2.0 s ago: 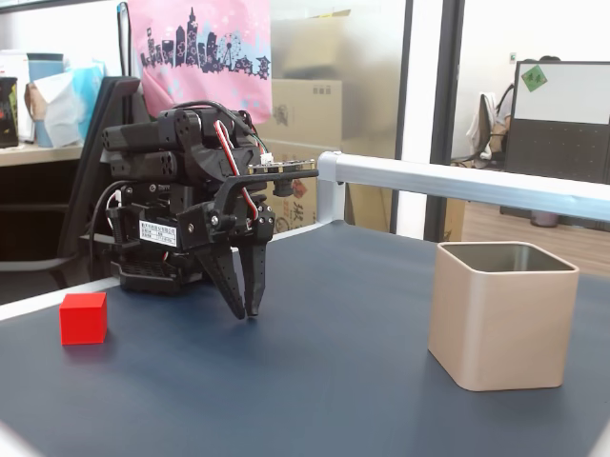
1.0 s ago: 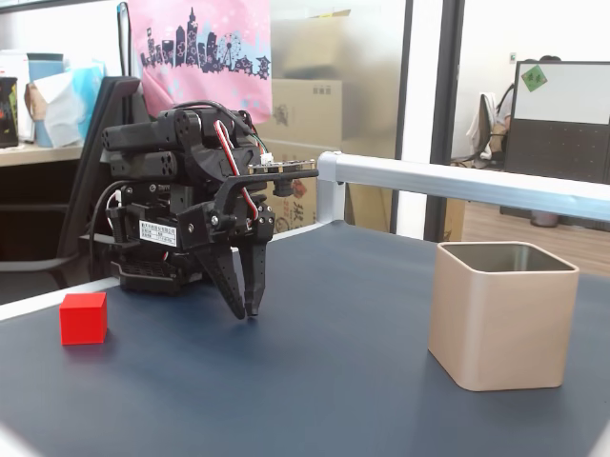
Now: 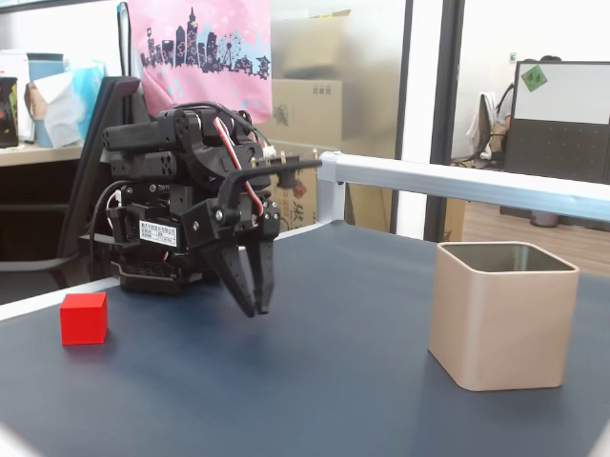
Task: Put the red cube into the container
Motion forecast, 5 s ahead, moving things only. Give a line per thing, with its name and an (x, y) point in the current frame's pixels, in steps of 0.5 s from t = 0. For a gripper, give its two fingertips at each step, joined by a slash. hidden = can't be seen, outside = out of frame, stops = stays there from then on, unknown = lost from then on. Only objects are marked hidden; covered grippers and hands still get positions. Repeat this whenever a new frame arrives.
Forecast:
gripper: (253, 315)/(254, 315) (263, 301)/(263, 301) (214, 257)/(215, 257) (139, 246)/(140, 246) (92, 246)/(92, 246) (64, 266)/(106, 274) (58, 281)/(129, 294) (51, 301)/(129, 316) (54, 319)/(130, 332) (51, 325)/(104, 334) (52, 326)/(74, 330)

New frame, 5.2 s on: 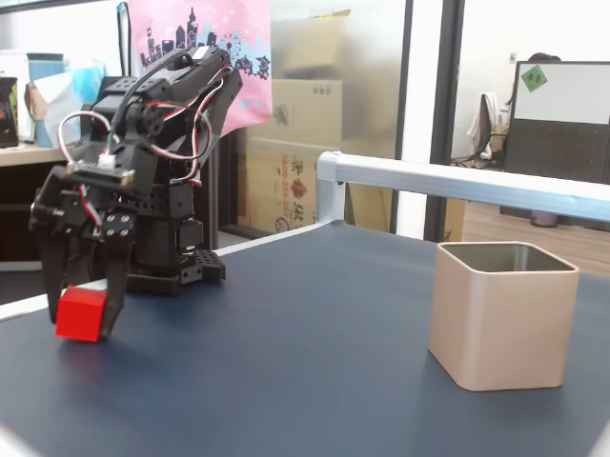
red cube: (81, 314) (233, 256) (385, 198) (468, 192) (496, 217) (495, 225) hidden hidden hidden hidden hidden
gripper: (59, 326)/(81, 330) (235, 198)/(261, 198) (425, 179)/(439, 176) (503, 210)/(511, 205) (515, 239)/(522, 233) (514, 243)/(521, 237) (522, 239)/(538, 224) (520, 236)/(540, 217) (521, 235)/(540, 217) (457, 181)/(457, 181) (306, 262)/(306, 262)

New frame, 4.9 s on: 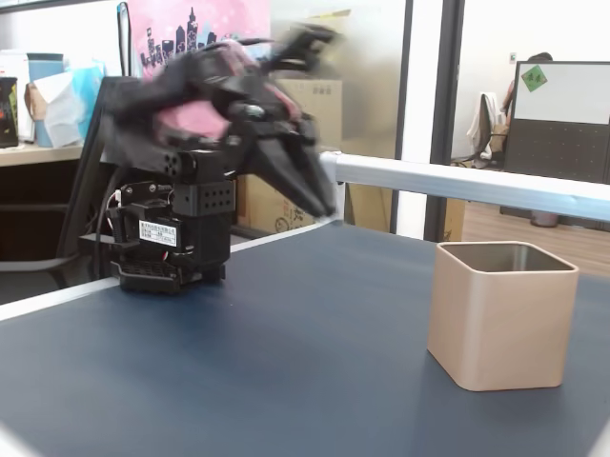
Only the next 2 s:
gripper: (331, 226)/(331, 226) (263, 312)/(263, 312) (239, 314)/(239, 314) stops

